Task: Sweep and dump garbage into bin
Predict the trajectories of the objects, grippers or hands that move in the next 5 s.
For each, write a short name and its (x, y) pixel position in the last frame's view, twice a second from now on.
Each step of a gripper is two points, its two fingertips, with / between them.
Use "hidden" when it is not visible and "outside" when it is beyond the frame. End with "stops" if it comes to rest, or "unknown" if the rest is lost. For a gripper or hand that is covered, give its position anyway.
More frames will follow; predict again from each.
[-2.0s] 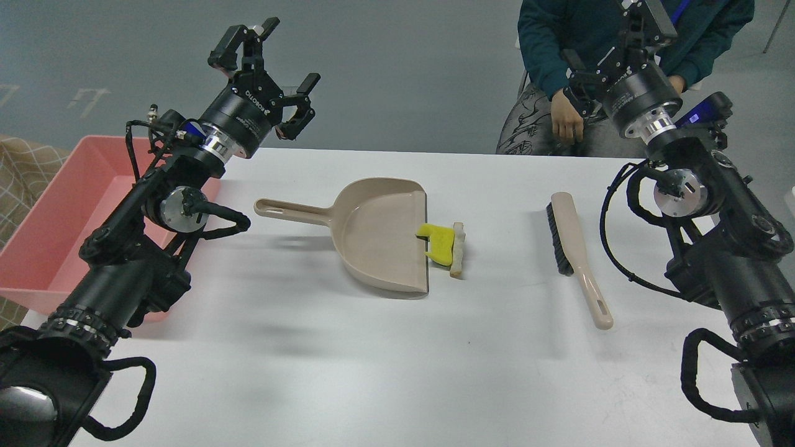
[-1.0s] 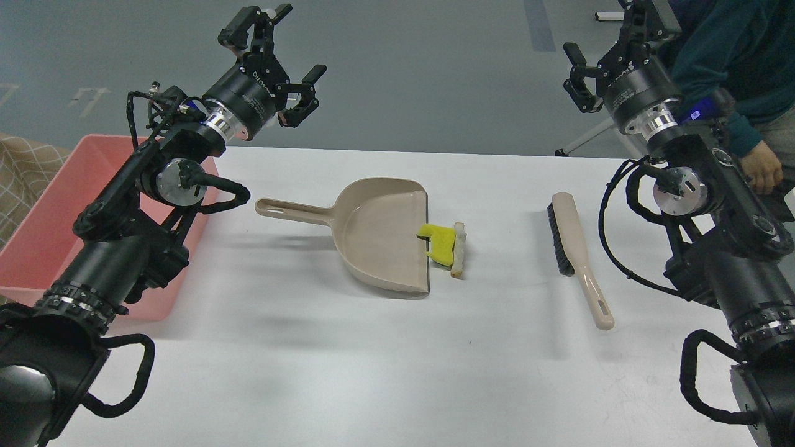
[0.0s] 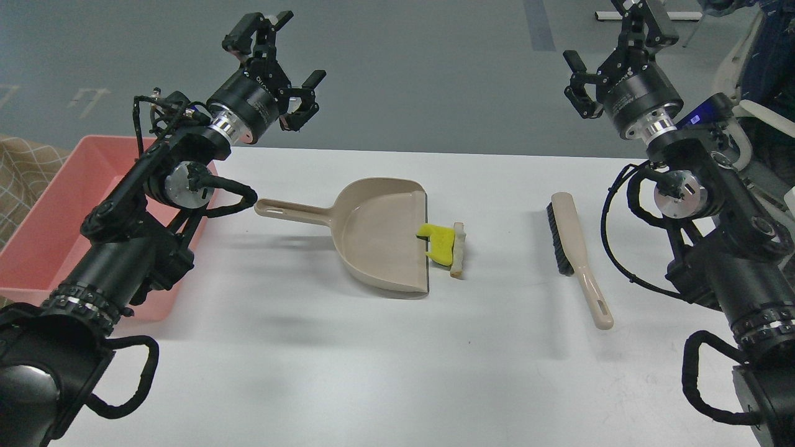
robot's left gripper: (289, 16)/(320, 70) (322, 22)/(347, 77) (312, 78)/(311, 122) (283, 188)/(263, 212) (281, 194)/(268, 227) (281, 201)/(267, 234) (288, 189)/(276, 221) (286, 196)/(284, 202) (287, 199)/(287, 199) (286, 190)/(286, 190) (285, 178)/(285, 178)
robot's right gripper: outside/(570, 48) (597, 0)/(556, 54) (600, 1)/(559, 55) (599, 5)/(559, 59) (596, 8)/(557, 61) (596, 9)/(558, 62) (596, 8)/(558, 61) (597, 6)/(558, 60) (597, 6)/(559, 60) (594, 47)/(590, 97) (627, 175)/(664, 191)

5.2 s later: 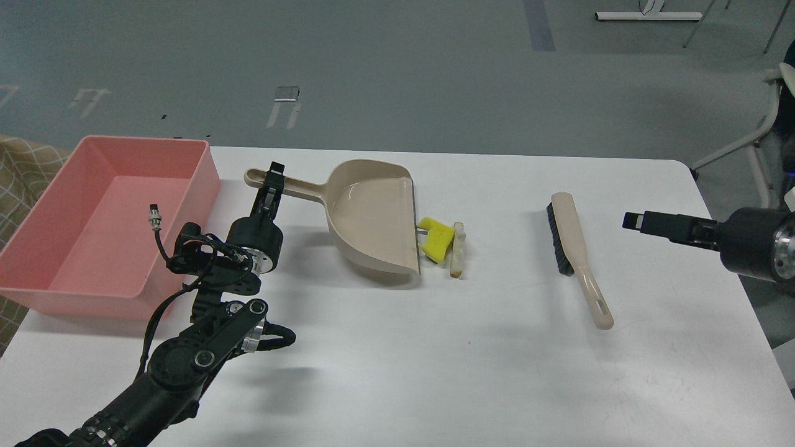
beige dustpan: (360, 214) (369, 223) (374, 228) (374, 228) (374, 228) (374, 228) (374, 229) (375, 230) (375, 230) (374, 231) (374, 219)
beige hand brush with black bristles: (575, 253) (575, 253) (575, 253) (575, 253) (575, 253) (574, 253) (563, 251) (529, 254) (492, 239) (455, 224) (500, 197)
yellow sponge piece: (436, 238) (443, 241) (448, 242) (448, 242) (448, 242) (448, 242) (449, 243) (446, 243) (413, 243) (380, 242) (366, 233)
triangular bread slice: (457, 250) (468, 251) (476, 252) (476, 252) (476, 252) (476, 252) (476, 252) (472, 252) (443, 255) (414, 257) (402, 242)
robot's left gripper: (278, 170)/(278, 170) (294, 179)/(294, 179) (294, 180)/(294, 180) (295, 181)/(295, 181) (295, 180)/(295, 180) (295, 179)/(295, 179) (295, 179)/(295, 179) (295, 185)/(295, 185) (295, 185)/(295, 185) (295, 186)/(295, 186) (289, 194)/(289, 194)
robot's right gripper: (627, 216)/(667, 227) (619, 272)/(664, 277) (583, 287)/(626, 289) (576, 296)/(607, 296) (567, 300)/(594, 299) (580, 299)/(584, 299) (589, 294)/(589, 294) (549, 303)/(549, 303) (477, 316)/(477, 316) (438, 288)/(438, 288) (517, 228)/(517, 228)

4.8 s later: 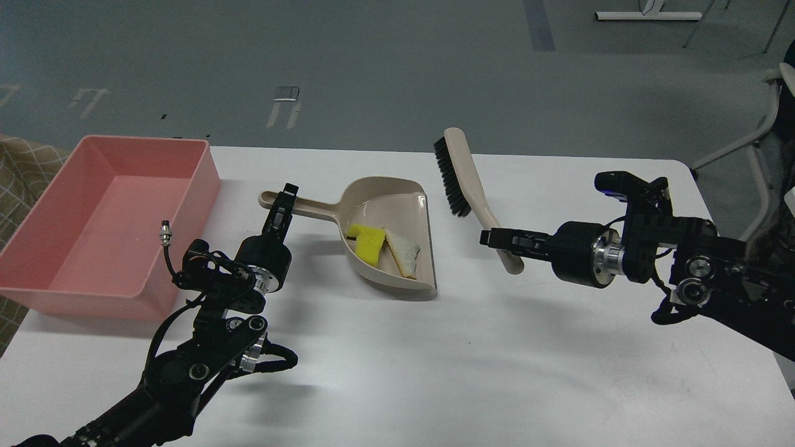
beige dustpan: (375, 231) (370, 193) (287, 126) (170, 151) (65, 166) (54, 160) (41, 90) (86, 34) (298, 94) (368, 189) (368, 225)
beige hand brush with black bristles: (472, 194) (564, 206) (564, 210) (564, 214) (559, 219) (556, 220) (558, 219) (567, 213) (587, 210) (589, 215) (585, 219)
yellow sponge piece: (366, 243) (364, 208) (274, 139) (163, 161) (59, 173) (65, 181) (116, 206) (154, 227) stops
triangular bread slice: (402, 255) (402, 212) (316, 146) (206, 167) (109, 181) (109, 200) (139, 223) (163, 240) (163, 240) hidden (163, 240)
robot's left gripper: (291, 191)/(291, 191) (281, 173)/(281, 173) (176, 104)/(176, 104) (39, 132)/(39, 132) outside outside outside outside (185, 41)/(185, 41) (280, 141)/(280, 141) (287, 181)/(287, 181)
robot's right gripper: (482, 243)/(482, 243) (572, 250)/(572, 250) (573, 255)/(573, 255) (572, 258)/(572, 258) (569, 264)/(569, 264) (565, 265)/(565, 265) (564, 265)/(564, 265) (575, 260)/(575, 260) (597, 256)/(597, 256) (599, 261)/(599, 261) (596, 264)/(596, 264)

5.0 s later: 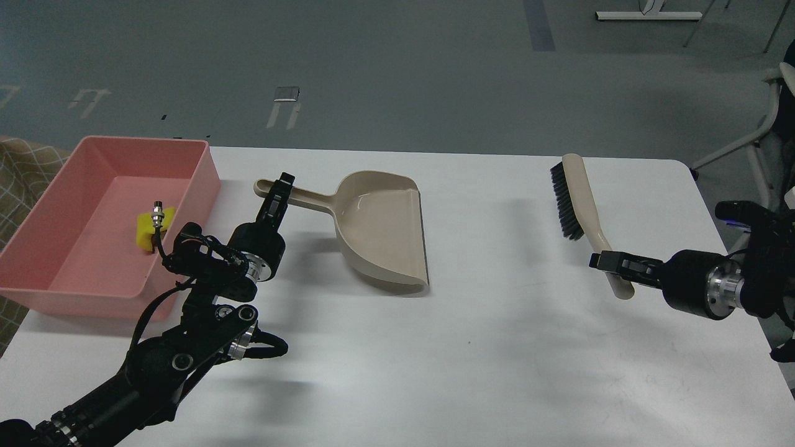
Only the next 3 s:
beige hand brush with black bristles: (585, 219) (583, 221) (574, 231) (590, 245) (592, 256) (583, 266) (583, 266)
robot's left gripper: (288, 180)/(288, 180) (295, 172)/(282, 205) (307, 196)/(293, 227) (307, 213)/(294, 243) (303, 211)/(290, 242) (294, 234)/(282, 263) (230, 108)/(238, 149)
robot's right gripper: (596, 264)/(596, 264) (594, 266)/(594, 266) (588, 275)/(588, 275) (606, 288)/(606, 288) (600, 292)/(622, 300) (633, 284)/(674, 299) (693, 76)/(706, 117)

